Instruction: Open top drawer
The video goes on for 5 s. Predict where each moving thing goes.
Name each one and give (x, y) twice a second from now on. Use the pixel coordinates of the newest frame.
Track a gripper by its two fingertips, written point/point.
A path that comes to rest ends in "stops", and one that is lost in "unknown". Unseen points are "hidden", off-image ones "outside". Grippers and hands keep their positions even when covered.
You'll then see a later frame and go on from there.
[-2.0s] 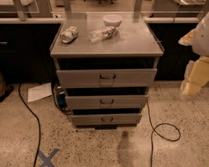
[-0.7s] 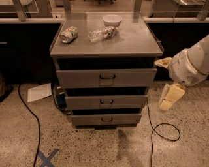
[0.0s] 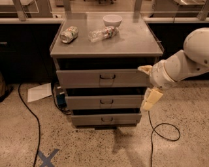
robot gripper: (138, 69)/(143, 111) (134, 70)/(139, 111) (130, 71)/(134, 110) (124, 71)/(127, 106) (120, 71)/(124, 104) (122, 70)/(125, 102) (123, 70)/(125, 101) (122, 68)/(124, 98) (121, 65)/(124, 94) (121, 67)/(123, 96) (119, 67)/(122, 96)

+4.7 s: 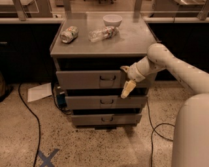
gray drawer with black handle: (106, 72) (106, 72) (107, 73) (107, 73) (107, 73) (107, 74) (107, 77) (107, 79) (108, 81) (108, 83) (108, 86)
robot gripper: (121, 68)/(123, 97) (119, 67)/(121, 96) (118, 68)/(121, 96) (117, 69)/(121, 97) (117, 69)/(121, 97) (117, 70)/(120, 98) (119, 73)/(121, 102) (120, 76)/(122, 106) (120, 79)/(122, 109) (119, 81)/(122, 111) (118, 86)/(122, 118)

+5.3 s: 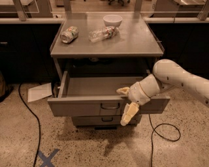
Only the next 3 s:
gray drawer with black handle: (108, 90) (108, 90) (108, 93) (109, 97) (109, 98) (109, 100) (109, 103)
robot gripper: (117, 91)/(123, 125) (116, 92)/(123, 126) (116, 98)/(124, 134) (116, 104)/(125, 141) (115, 105)/(124, 144) (115, 108)/(124, 146) (115, 111)/(125, 149)

